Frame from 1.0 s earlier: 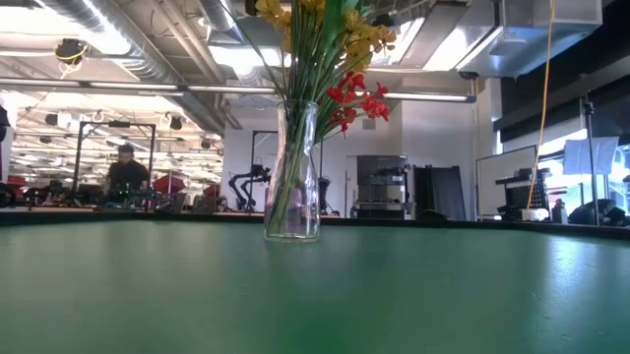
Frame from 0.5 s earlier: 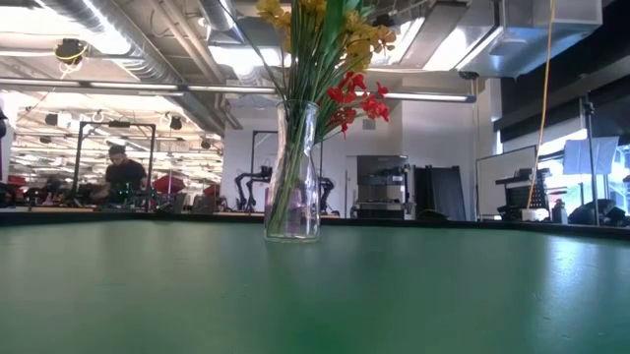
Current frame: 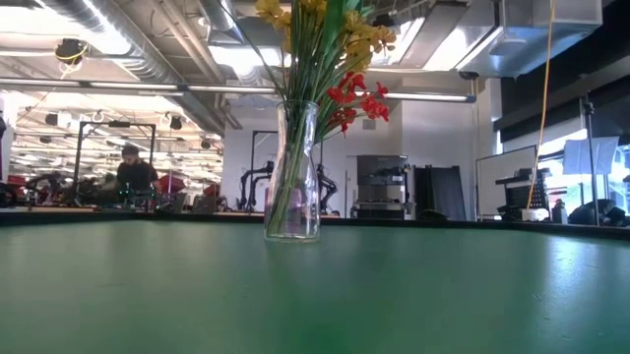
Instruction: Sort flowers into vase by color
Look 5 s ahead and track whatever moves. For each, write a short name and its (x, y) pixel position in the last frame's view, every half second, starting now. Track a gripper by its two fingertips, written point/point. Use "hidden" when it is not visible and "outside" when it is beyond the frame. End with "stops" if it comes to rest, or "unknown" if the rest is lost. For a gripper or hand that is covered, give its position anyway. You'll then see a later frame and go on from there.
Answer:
purple glass vase: (283, 200) (283, 200) (283, 200) (283, 200) (280, 200) (275, 200) (273, 200) (267, 200) stops
red flower bunch: (337, 118) (337, 118) (337, 118) (337, 118) (331, 120) (323, 123) (325, 125) (321, 116) stops
robot's left gripper: outside (251, 21)/(251, 21) (304, 70)/(304, 70) (307, 94)/(307, 94) (302, 114)/(302, 114) (295, 130)/(296, 129) (295, 148)/(296, 147) (283, 148)/(286, 144) (272, 152)/(277, 144) (251, 128)/(257, 118) (197, 55)/(196, 51)
robot's right gripper: outside outside outside outside outside outside outside outside outside outside/(407, 4) (460, 20)/(455, 30)

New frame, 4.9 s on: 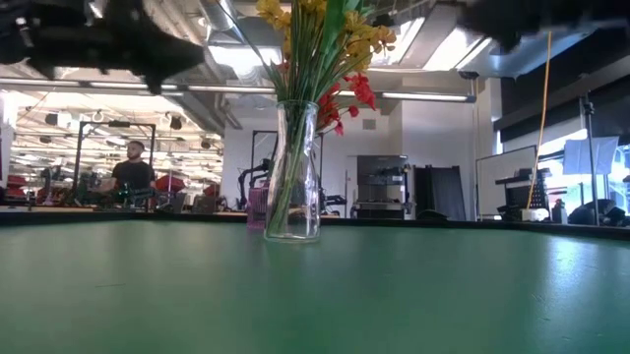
robot's left gripper: (208, 59)/(207, 52) (178, 71)/(178, 71) (163, 80)/(163, 80) (173, 96)/(173, 96) stops
robot's right gripper: outside/(454, 8) (462, 69)/(461, 70) (478, 69)/(477, 69) (486, 96)/(486, 96) (486, 108)/(485, 109) stops

